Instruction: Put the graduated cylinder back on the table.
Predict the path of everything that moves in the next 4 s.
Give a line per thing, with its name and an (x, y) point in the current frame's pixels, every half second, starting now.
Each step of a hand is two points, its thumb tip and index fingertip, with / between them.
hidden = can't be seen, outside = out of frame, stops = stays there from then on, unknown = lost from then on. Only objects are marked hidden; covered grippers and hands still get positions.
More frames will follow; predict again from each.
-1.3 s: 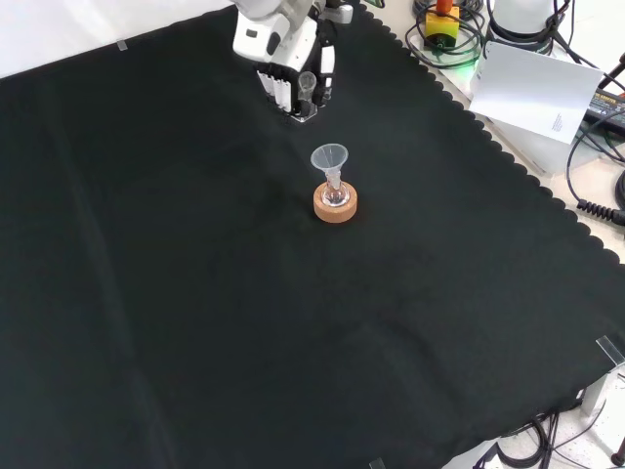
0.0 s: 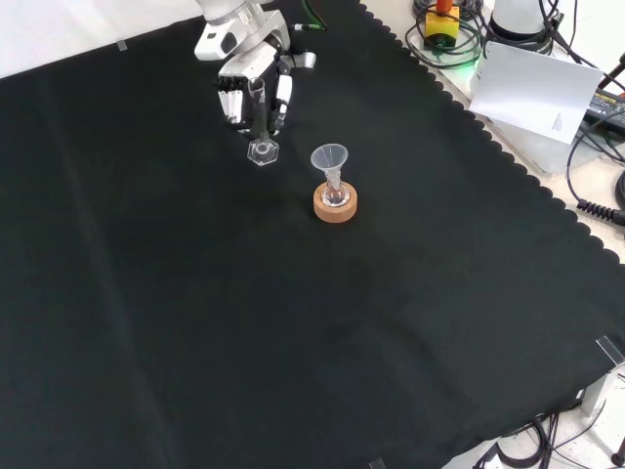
clear graduated cylinder: (260, 121) (246, 131) (239, 138) (239, 142) (240, 146) (238, 146) (233, 146) stops
white five-fingered robot hand: (272, 131)/(248, 131) (258, 141)/(235, 141) (251, 148)/(228, 149) (251, 152)/(228, 153) (252, 154)/(226, 157) (251, 153)/(221, 158) (248, 150)/(214, 158) (247, 141)/(200, 150) (249, 123)/(188, 129)

